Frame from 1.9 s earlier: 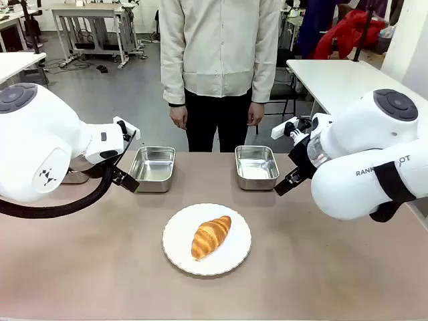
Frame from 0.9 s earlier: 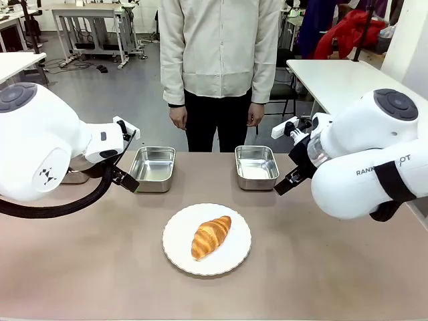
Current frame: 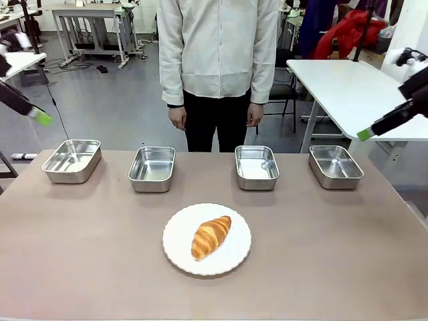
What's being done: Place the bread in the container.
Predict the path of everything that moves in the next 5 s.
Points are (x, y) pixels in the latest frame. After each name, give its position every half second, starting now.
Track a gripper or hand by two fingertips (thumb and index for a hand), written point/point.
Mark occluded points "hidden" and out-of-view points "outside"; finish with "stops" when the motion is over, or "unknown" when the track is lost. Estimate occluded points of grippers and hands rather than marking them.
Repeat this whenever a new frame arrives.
robot's left gripper: (51, 137)/(46, 130) (20, 138)/(23, 129) (14, 137)/(16, 129) outside outside outside stops
robot's right gripper: (370, 134)/(351, 143) (374, 137)/(361, 146) (378, 136)/(364, 145) (415, 111)/(404, 120) (420, 103)/(411, 110) stops

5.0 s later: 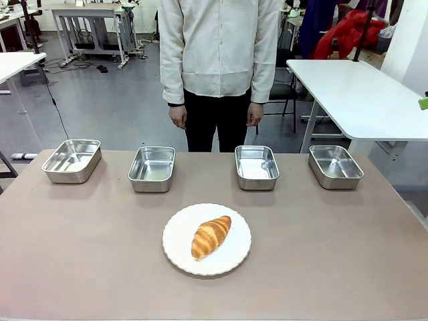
hand on the left: (184, 125)/(185, 130) (183, 123)/(185, 128) (187, 120)/(189, 124) (199, 122)/(200, 127) (200, 125)/(201, 130) (191, 125)/(192, 130) (178, 125)/(180, 129) (175, 125)/(177, 129) (176, 123)/(178, 128) (177, 123)/(179, 127) (179, 123)/(181, 127)
hand on the right: (248, 122)/(247, 126) (255, 132)/(259, 138) (253, 136)/(259, 146) stops
robot's right gripper: (421, 106)/(412, 112) (421, 106)/(412, 112) (421, 106)/(412, 112) (421, 106)/(412, 112) (421, 106)/(412, 112) (422, 106)/(413, 112) (388, 91)/(371, 93) (316, 99)/(289, 97) (277, 153)/(245, 148) (257, 166)/(225, 158) (257, 167)/(224, 159)

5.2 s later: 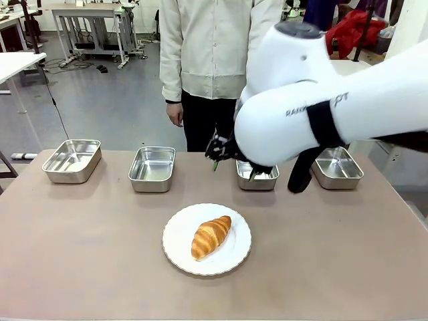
croissant: (211, 237) (211, 237) (211, 237) (211, 237) (211, 237) (211, 237) (209, 238) (208, 238) (207, 230) (224, 173) (262, 148)
robot's right gripper: (250, 179)/(217, 170) (230, 215)/(201, 197) (227, 239)/(201, 219) (226, 252)/(200, 232) (223, 254)/(198, 235) (221, 255)/(198, 237) (217, 253)/(199, 241) (215, 252)/(201, 242) (215, 247)/(200, 236) (229, 192)/(212, 183) (266, 162)/(248, 157)

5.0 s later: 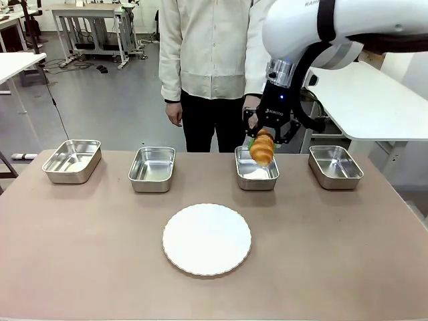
croissant: (262, 148) (266, 154) (265, 155) (264, 155) (260, 159) (255, 161) (255, 169) stops
hand on the right: (247, 128)/(253, 143) (246, 128)/(253, 144) (246, 128)/(253, 144) (247, 128)/(253, 144) (247, 128)/(253, 145) (247, 128)/(253, 145) (247, 128)/(253, 145) (247, 128)/(253, 145) (241, 123)/(243, 128) stops
robot's right gripper: (266, 162)/(248, 157) (270, 168)/(254, 166) (269, 167)/(253, 164) (270, 166)/(254, 163) (266, 170)/(251, 167) (268, 169)/(246, 165) (268, 167)/(242, 162) (268, 168)/(242, 163) (267, 167)/(242, 162) (273, 148)/(245, 146) (299, 167)/(267, 168)

